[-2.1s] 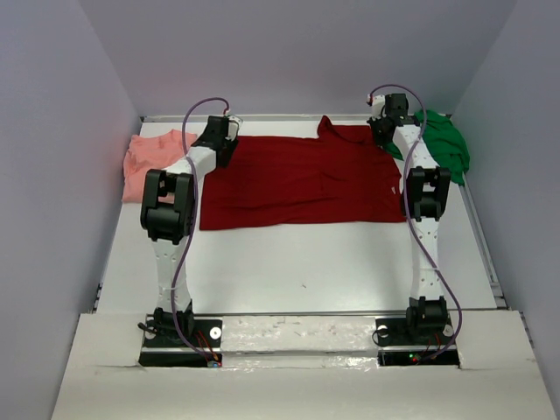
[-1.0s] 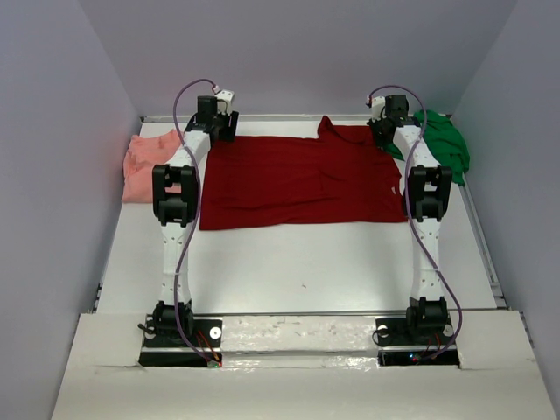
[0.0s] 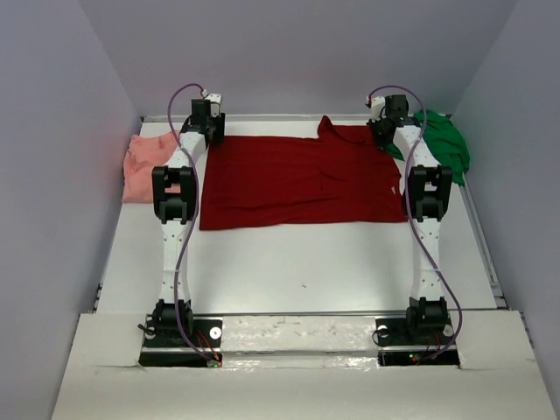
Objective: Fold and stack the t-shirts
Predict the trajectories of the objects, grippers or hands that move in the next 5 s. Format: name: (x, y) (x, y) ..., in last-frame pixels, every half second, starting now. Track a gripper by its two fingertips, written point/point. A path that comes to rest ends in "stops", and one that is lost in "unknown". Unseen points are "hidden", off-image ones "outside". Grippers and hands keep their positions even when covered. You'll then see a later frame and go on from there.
dark red t-shirt: (307, 178) (307, 178) (307, 178) (307, 178) (307, 178) (306, 179) (306, 179) (306, 183) (306, 187) (306, 191) (306, 193)
left gripper: (208, 143)/(222, 143) (211, 143)/(221, 143) (214, 143)/(220, 143) (221, 143)/(225, 143) (222, 136)/(226, 136) (219, 140)/(223, 140) (216, 139)/(220, 139) (214, 146)/(217, 146) (213, 154)/(216, 154) (212, 162)/(215, 162) (210, 172)/(214, 173)
right gripper: (377, 145)/(381, 145) (377, 145)/(381, 145) (377, 145)/(381, 145) (377, 145)/(381, 145) (380, 146)/(383, 146) (383, 145)/(386, 145) (384, 145)/(388, 145) (387, 146)/(391, 146) (388, 155)/(392, 155) (389, 167)/(392, 167) (389, 177)/(393, 177)

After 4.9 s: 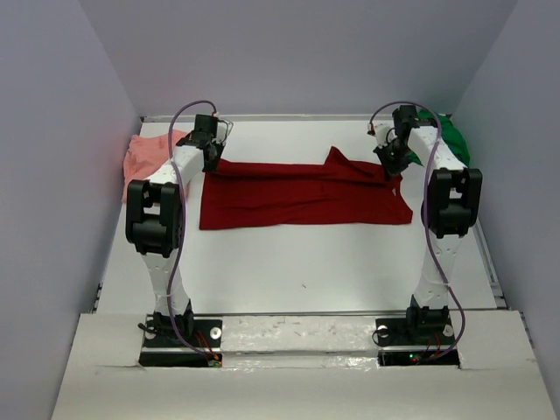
left gripper: (210, 171)/(213, 171) (211, 182)/(214, 183) (214, 188)/(218, 189) (217, 193)/(220, 194) (218, 195)/(223, 196) (218, 195)/(226, 197) (223, 185)/(234, 188) (222, 170)/(234, 172) (220, 165)/(232, 167) (216, 166)/(228, 169) (217, 169)/(227, 172)
right gripper: (389, 176)/(393, 176) (389, 182)/(393, 182) (390, 185)/(394, 185) (390, 188)/(394, 187) (388, 192)/(400, 184) (387, 193)/(405, 183) (391, 188)/(410, 176) (395, 180)/(415, 167) (392, 175)/(413, 162) (359, 173)/(377, 160) (352, 172)/(368, 160)

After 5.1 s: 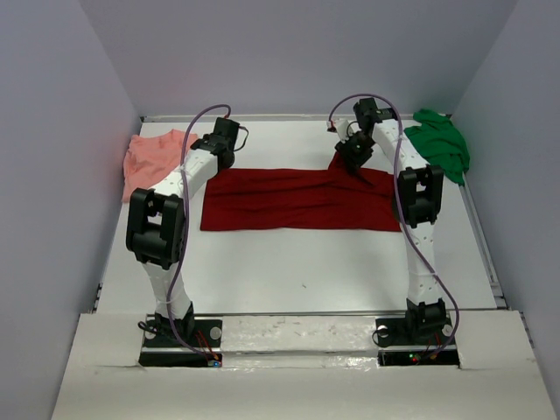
left gripper: (217, 170)/(227, 172) (217, 170)/(227, 173) (217, 171)/(227, 174) (216, 173)/(227, 175) (217, 174)/(228, 176) (219, 175)/(229, 177) (221, 176)/(231, 179) (222, 178)/(233, 181) (224, 180)/(234, 183) (225, 183)/(235, 186) (226, 186)/(236, 188)
right gripper: (352, 172)/(368, 160) (355, 170)/(366, 163) (359, 168)/(365, 165) (365, 169)/(369, 168) (368, 183)/(372, 181) (369, 191)/(373, 189) (370, 200)/(375, 197) (370, 203)/(378, 197) (368, 199)/(385, 188) (368, 194)/(391, 179) (381, 179)/(396, 169)

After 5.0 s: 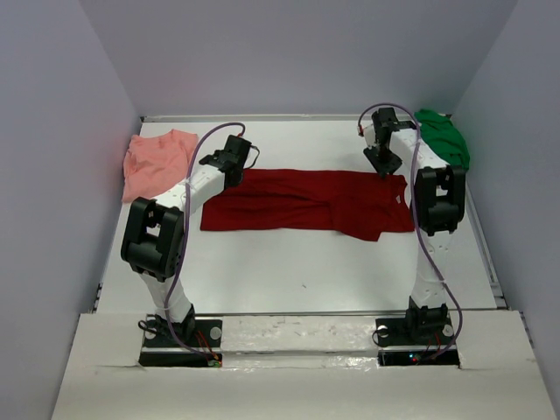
right gripper: (382, 178)/(396, 169) (387, 179)/(402, 171) (392, 179)/(406, 173) (395, 179)/(406, 174) (397, 174)/(402, 173) (397, 168)/(402, 167) (395, 163)/(406, 160) (393, 158)/(412, 153) (391, 156)/(416, 150) (380, 191)/(404, 184) (370, 204)/(394, 197)

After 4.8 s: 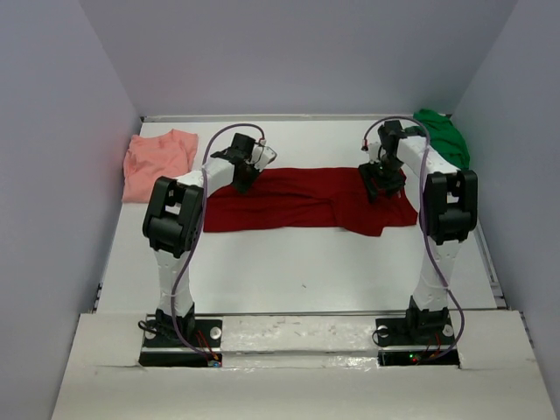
dark red t-shirt: (310, 199) (310, 199) (301, 205) (295, 212) (306, 220) (317, 228) (327, 235) stops
left gripper: (235, 189)/(245, 193) (233, 188)/(243, 192) (229, 205)/(241, 212) (232, 222)/(244, 232) (259, 241)/(269, 251) (287, 260)/(293, 270) (309, 273)/(313, 283) (309, 262)/(314, 271) (297, 224)/(305, 233) (285, 185)/(292, 193) (299, 179)/(306, 185)
right gripper: (371, 202)/(396, 195) (368, 206)/(392, 199) (360, 188)/(383, 181) (351, 173)/(373, 165) (342, 169)/(364, 161) (333, 166)/(354, 157) (327, 161)/(348, 151) (337, 147)/(357, 137) (359, 143)/(378, 132) (433, 203)/(453, 200) (431, 213)/(451, 212)

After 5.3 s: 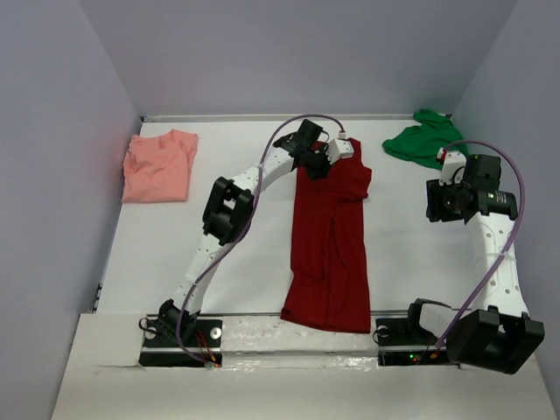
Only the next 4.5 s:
dark red t-shirt: (330, 237) (329, 236) (328, 234) (324, 225) (319, 216) (315, 208) stops
left gripper: (309, 176)/(315, 180) (314, 178)/(319, 181) (318, 178)/(322, 180) (311, 172)/(314, 174) (302, 165)/(305, 167) (292, 160)/(296, 162) (280, 171)/(284, 172) (267, 181)/(271, 183) (285, 189)/(290, 190) (294, 194)/(298, 196)
right gripper: (430, 220)/(449, 220) (423, 222)/(441, 222) (420, 222)/(437, 222) (418, 223)/(432, 223) (415, 223)/(428, 223) (410, 223)/(421, 223) (376, 203)/(384, 203) (342, 184)/(347, 183) (338, 188)/(343, 187) (335, 194)/(339, 192)

